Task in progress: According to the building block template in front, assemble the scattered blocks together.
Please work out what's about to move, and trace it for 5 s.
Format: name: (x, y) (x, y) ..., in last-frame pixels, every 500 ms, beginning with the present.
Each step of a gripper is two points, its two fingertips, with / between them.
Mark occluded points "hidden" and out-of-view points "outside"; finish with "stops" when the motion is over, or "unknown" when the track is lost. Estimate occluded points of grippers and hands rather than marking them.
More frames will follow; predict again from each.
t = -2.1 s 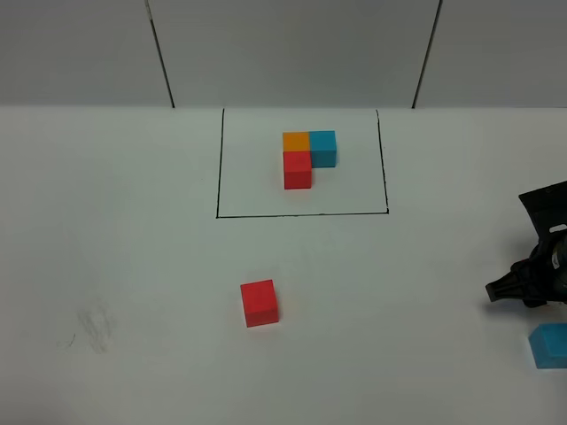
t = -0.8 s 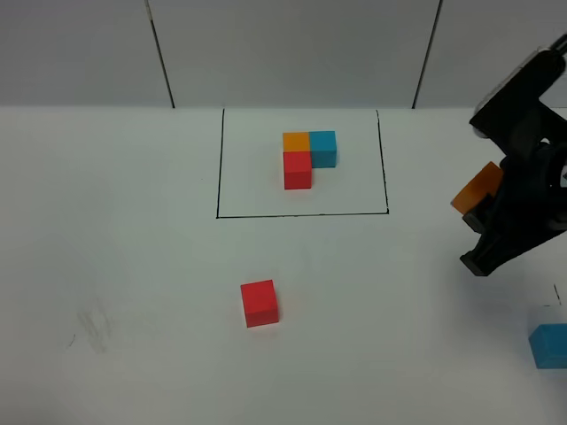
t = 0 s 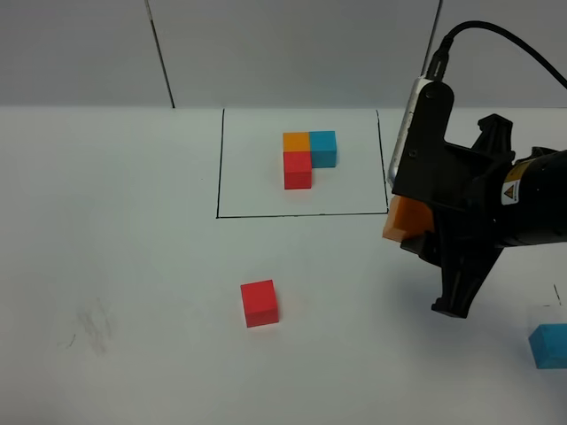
orange block: (408, 220) (367, 155) (325, 160) (293, 178) (273, 198) (267, 207) hidden hidden hidden hidden hidden
black robot gripper: (405, 245)/(421, 200) (365, 182)/(377, 136) (325, 185)/(332, 140) (295, 202)/(299, 159) (279, 219)/(277, 178) (276, 225)/(261, 188) (279, 222)/(251, 194) (279, 224)/(244, 201) (277, 229)/(241, 207) (273, 231)/(238, 210) (270, 233)/(235, 213)

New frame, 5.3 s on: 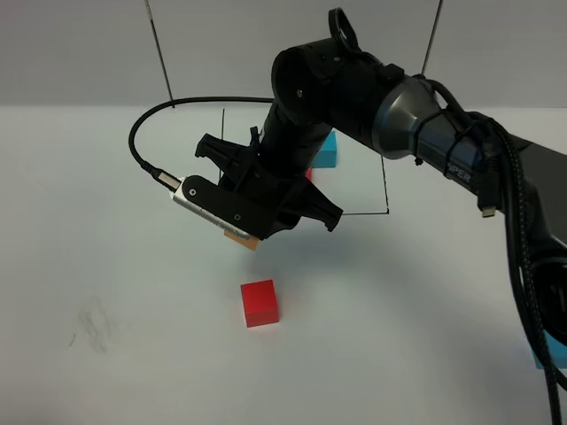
orange block: (247, 228) (245, 255) (250, 264) (257, 268) (253, 260) (250, 255) (253, 262) (256, 263) (254, 261) (253, 257) (256, 263)
black robot gripper: (268, 235)/(233, 215) (264, 260)/(230, 243) (269, 268)/(234, 255) (277, 272)/(240, 262) (273, 263)/(236, 254) (270, 259)/(233, 251) (274, 265)/(236, 257) (277, 265)/(238, 258) (275, 264)/(236, 257) (273, 260)/(235, 253) (276, 266)/(238, 259)

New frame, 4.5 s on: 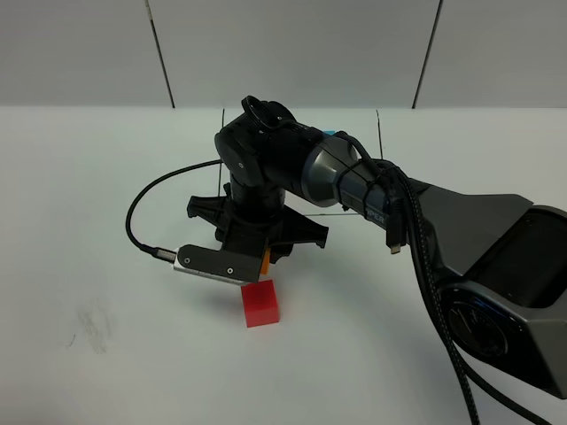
orange block: (252, 257) (255, 261) (255, 277) (252, 279) (257, 280) (265, 280) (266, 282) stops
red block: (260, 303) (260, 303) (260, 306) (260, 309) (260, 310) (260, 310) (260, 311) (259, 313) stops
black robot gripper: (273, 260)/(235, 253) (276, 264)/(238, 257) (274, 279)/(237, 273) (270, 282)/(234, 275) (276, 280)/(239, 274) (285, 281)/(247, 275) (286, 285)/(248, 277) (283, 288)/(246, 279) (284, 291)/(242, 280) (289, 302)/(227, 282) (291, 284)/(225, 265)

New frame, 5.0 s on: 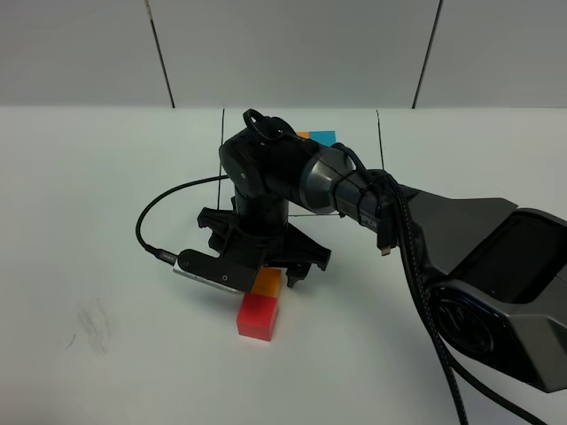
black robot gripper: (291, 284)/(225, 265) (313, 235)/(253, 212) (336, 185)/(281, 159) (384, 166)/(341, 138) (441, 156)/(412, 127) (513, 202)/(490, 165) (549, 278)/(529, 236) (553, 332)/(533, 290) (544, 350)/(524, 308) (548, 353)/(529, 312) (555, 355)/(538, 316)

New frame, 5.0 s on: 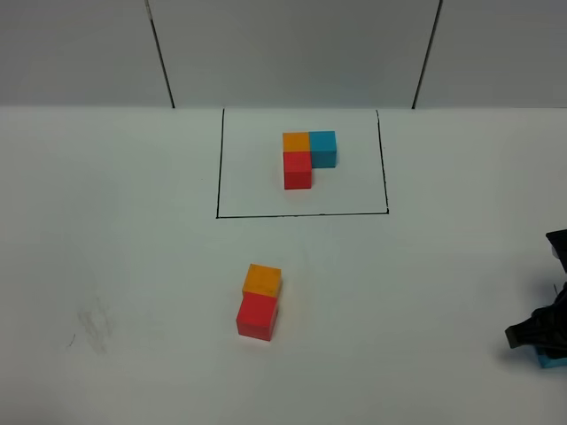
blue block: (554, 344) (543, 303) (533, 262) (471, 252) (408, 256) (372, 267) (340, 279) (316, 287) (311, 284) hidden hidden
black robot gripper: (555, 355)/(538, 316) (549, 321)/(528, 281) (544, 286)/(519, 246) (467, 274)/(474, 235) (398, 275)/(414, 236) (360, 285)/(376, 247) (328, 297)/(342, 259) (301, 304)/(315, 267) (293, 301)/(308, 264) (289, 301)/(303, 264) (288, 300)/(302, 263)

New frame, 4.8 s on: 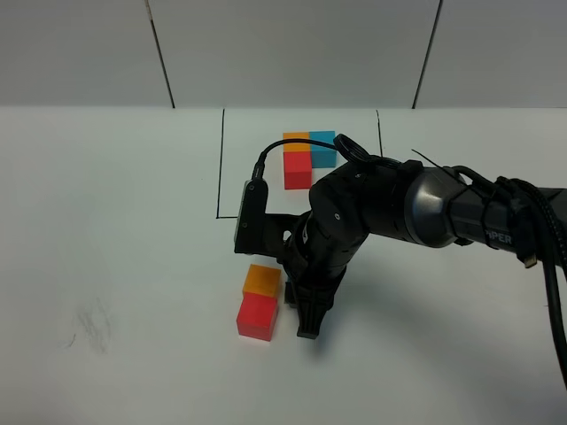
black robot gripper: (289, 301)/(303, 265) (286, 298)/(300, 262) (285, 301)/(299, 264) (286, 308)/(300, 272) (284, 309)/(299, 273) (283, 309)/(298, 273) (280, 308)/(297, 273) (281, 308)/(297, 273) (279, 315)/(300, 265) (298, 297)/(320, 244) (354, 265)/(376, 217)

